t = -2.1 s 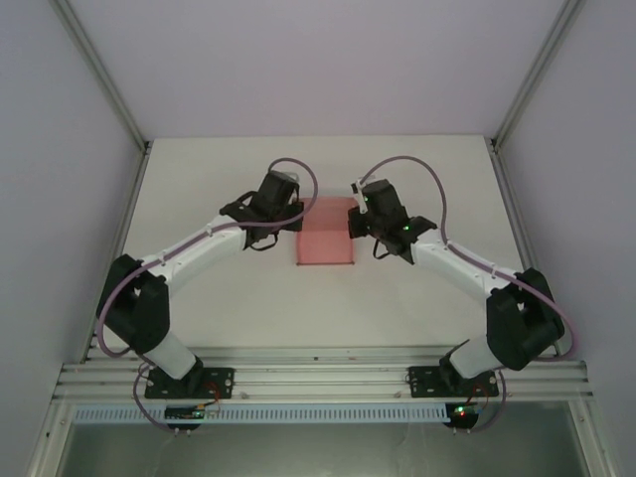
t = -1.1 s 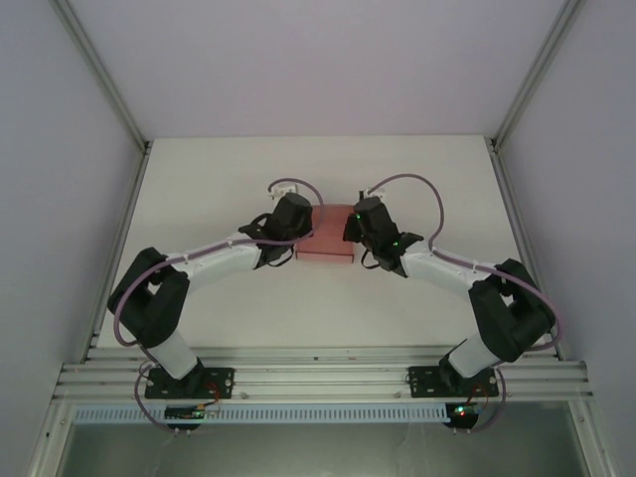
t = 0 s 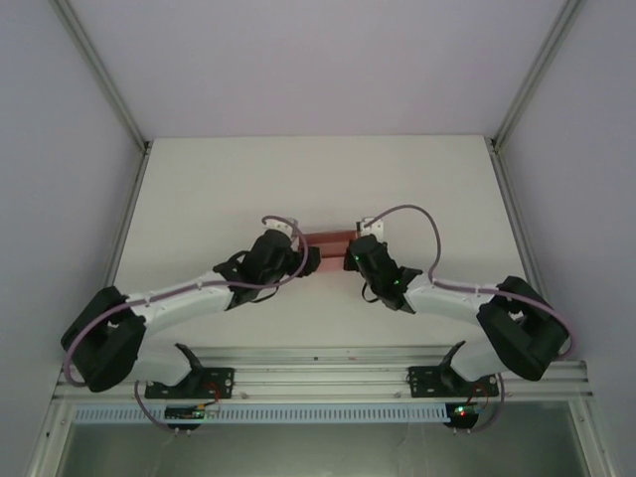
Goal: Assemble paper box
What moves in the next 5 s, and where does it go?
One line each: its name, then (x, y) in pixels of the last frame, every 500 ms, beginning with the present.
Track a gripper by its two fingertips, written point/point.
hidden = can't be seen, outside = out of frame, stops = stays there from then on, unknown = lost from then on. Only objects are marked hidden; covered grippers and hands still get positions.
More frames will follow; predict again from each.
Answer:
pink paper box: (326, 251) (325, 261) stops
robot's left gripper: (292, 245)/(316, 247) (275, 252)/(308, 253) (261, 241)/(294, 234) (260, 233)/(292, 225) (273, 242)/(303, 234) (288, 262)/(309, 256) (300, 259)/(308, 257) (300, 260)/(304, 258) stops
robot's right gripper: (356, 239)/(356, 239) (351, 252)/(357, 251) (342, 267)/(368, 260) (357, 259)/(392, 248) (343, 243)/(376, 241) (345, 264)/(375, 264) (344, 264)/(373, 265) (347, 256)/(377, 260) (347, 255)/(373, 262) (333, 263)/(356, 272) (333, 256)/(341, 261)

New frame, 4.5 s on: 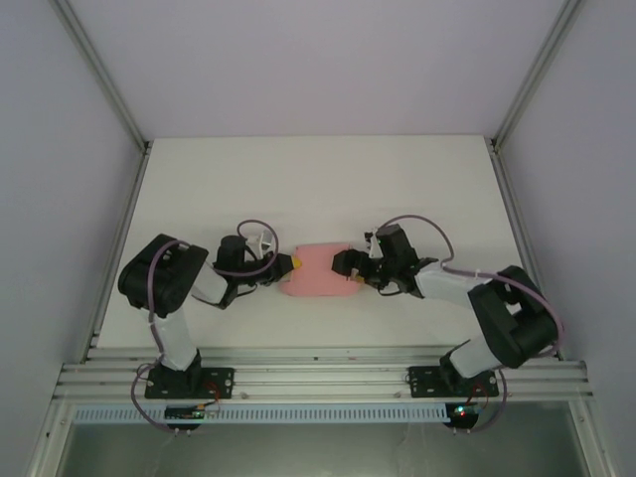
pink paper box: (323, 269) (325, 266) (332, 258) (340, 248) (344, 258) (343, 260) (338, 265) (334, 271) (330, 275) stops
robot's left gripper: (298, 261)/(299, 260) (297, 261)/(300, 259) (282, 233)/(304, 235) (298, 247)/(323, 277) (315, 247)/(331, 283) (320, 257)/(325, 272) (314, 262)/(318, 276) (315, 266)/(318, 280) (310, 269)/(313, 281) stops
robot's right gripper: (333, 263)/(356, 272) (333, 256)/(341, 261) (346, 245)/(354, 252) (352, 234)/(358, 245) (349, 248)/(356, 261) (350, 247)/(358, 263) (368, 223)/(384, 251) (382, 211)/(404, 221) (358, 243)/(377, 226) (355, 259)/(362, 249) (359, 256)/(360, 256)

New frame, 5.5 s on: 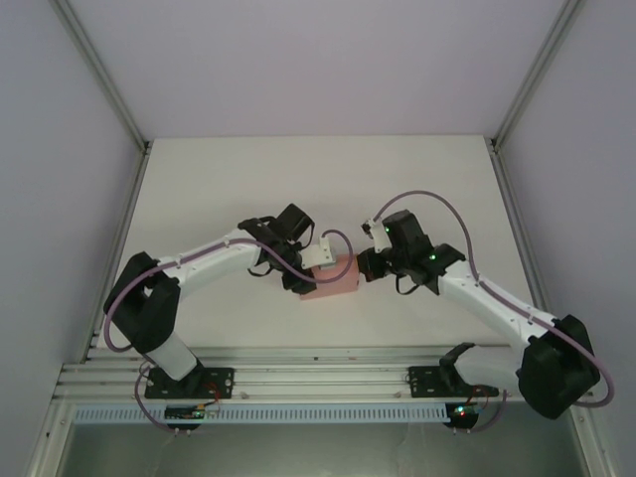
robot's left gripper: (312, 270)/(315, 282) (313, 269)/(316, 281) (315, 248)/(326, 281) (275, 252)/(294, 275) (283, 259)/(299, 277) (296, 272)/(296, 272) (301, 264)/(301, 264) (300, 271)/(300, 271) (298, 266)/(298, 266) (297, 274)/(297, 274) (301, 279)/(301, 279)
robot's right gripper: (358, 259)/(358, 259) (359, 262)/(359, 262) (360, 265)/(361, 265) (359, 266)/(360, 265) (359, 266)/(360, 265) (360, 267)/(360, 267) (360, 270)/(361, 270) (359, 270)/(360, 270) (356, 273)/(357, 272) (356, 274)/(357, 273) (354, 280)/(361, 277)

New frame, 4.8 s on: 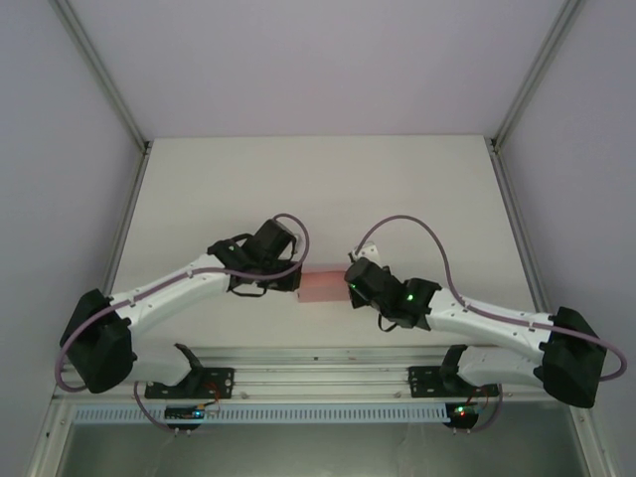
pink paper box: (327, 283) (334, 283) (334, 283) (334, 283) (334, 283) (335, 280) (337, 280) (338, 280) (338, 280) (339, 277) (337, 255)
robot's left gripper: (299, 279)/(299, 279) (305, 277)/(305, 277) (303, 279)/(307, 280) (292, 269)/(316, 277) (301, 277)/(310, 277) (307, 276)/(307, 276) (297, 271)/(313, 272) (269, 232)/(301, 233) (210, 246)/(242, 236) stops
robot's right gripper: (357, 275)/(358, 275) (353, 267)/(373, 261) (356, 266)/(371, 265) (358, 271)/(370, 272) (358, 273)/(368, 274) (362, 271)/(366, 271) (363, 272)/(373, 273) (349, 246)/(379, 242) (328, 286)/(330, 249) (334, 291)/(330, 266) (335, 260)/(334, 246)

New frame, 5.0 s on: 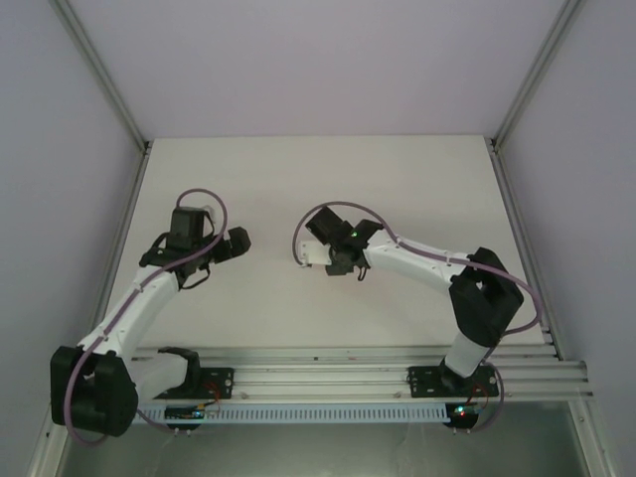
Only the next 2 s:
pink paper box: (337, 255) (332, 243) stops
robot's left gripper: (210, 245)/(242, 236) (210, 247)/(242, 237) (209, 247)/(241, 237) (188, 236)/(224, 229) (178, 229)/(213, 227)
robot's right gripper: (334, 259)/(334, 245) (329, 244)/(328, 224) (326, 270)/(326, 236) (388, 209)/(422, 192) (414, 236)/(448, 233)

